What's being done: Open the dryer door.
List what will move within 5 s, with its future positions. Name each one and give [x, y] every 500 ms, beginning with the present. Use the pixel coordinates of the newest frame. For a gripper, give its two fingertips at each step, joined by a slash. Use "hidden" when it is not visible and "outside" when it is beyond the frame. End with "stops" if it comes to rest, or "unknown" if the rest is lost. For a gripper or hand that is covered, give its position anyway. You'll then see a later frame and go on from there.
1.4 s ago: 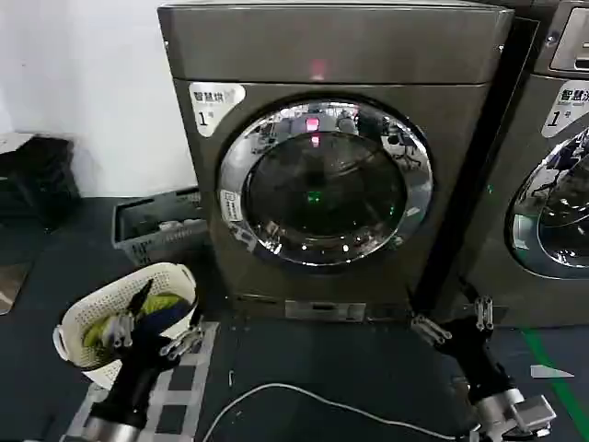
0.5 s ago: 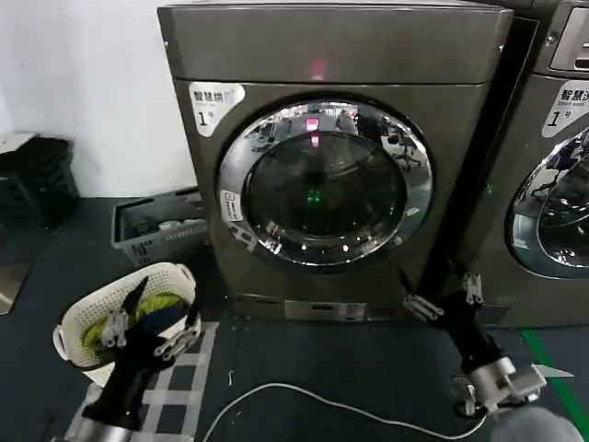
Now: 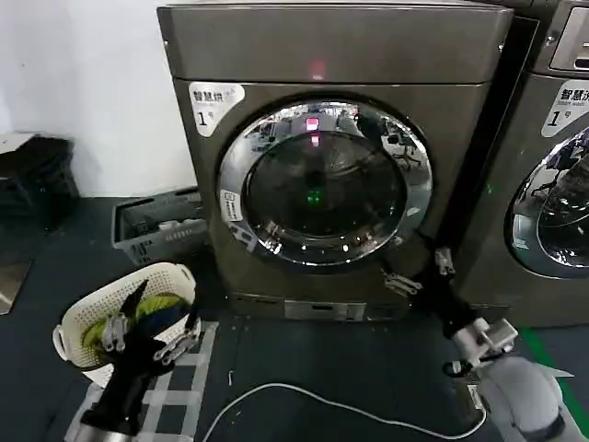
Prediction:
right gripper: [378, 254]/[419, 232] [351, 247]/[390, 221] [324, 240]/[360, 211] [296, 233]/[331, 200] [274, 227]/[307, 193] [257, 226]/[289, 194] [237, 223]/[271, 192] [230, 221]/[259, 190] [223, 219]/[248, 187] [221, 219]/[243, 189] [218, 225]/[241, 196]

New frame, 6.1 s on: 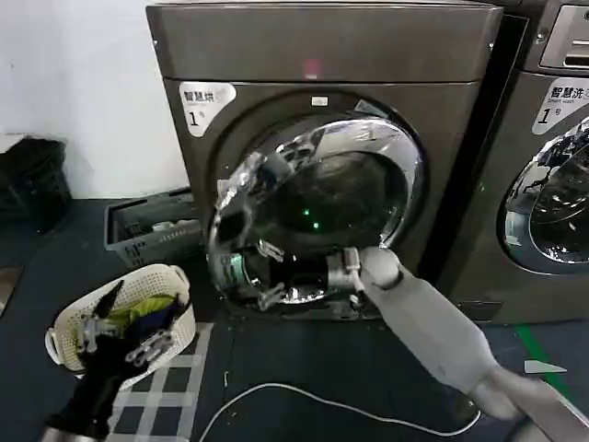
round chrome-rimmed dryer door: [316, 212] [327, 230] [346, 246] [357, 254] [367, 260] [385, 267] [403, 274] [428, 281] [481, 288] [516, 279] [529, 266]
left gripper: [122, 281]/[178, 296] [122, 276]/[176, 288] [142, 269]/[192, 291] [165, 268]/[207, 300] [193, 267]/[234, 301] [248, 269]/[283, 308] [302, 271]/[333, 315] [359, 275]/[386, 325] [425, 288]/[452, 345] [503, 306]/[529, 368] [524, 313]/[547, 370]
right gripper: [225, 296]/[230, 249] [265, 346]/[260, 283] [308, 366]/[296, 301] [336, 363]/[330, 295] [352, 380]/[346, 312] outside outside outside outside outside outside

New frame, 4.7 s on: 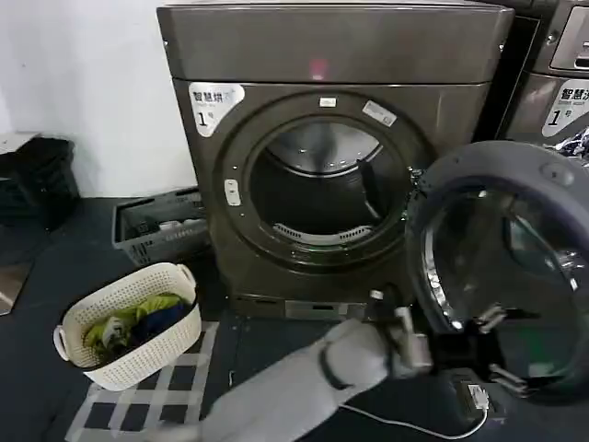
round chrome-rimmed dryer door: [525, 271] [532, 262] [537, 257] [537, 257] [537, 257] [538, 246] [537, 246] [537, 249] stops
left gripper: [538, 315]/[562, 378] [515, 311]/[537, 365] [498, 292]/[521, 339] [491, 252]/[519, 295] [467, 224]/[498, 261] [471, 230]/[507, 266] [469, 246]/[510, 290] [364, 246]/[398, 294] [238, 251]/[253, 285] [188, 264]/[185, 294] [158, 286]/[144, 309]

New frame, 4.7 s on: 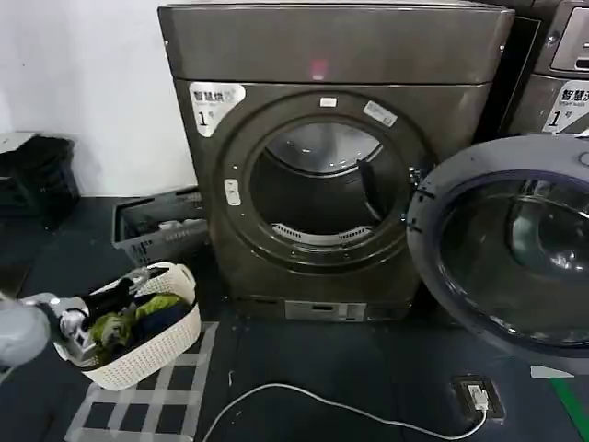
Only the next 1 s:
left gripper: [168, 270]/[158, 298] [152, 296]/[134, 316] [137, 284]/[124, 306]

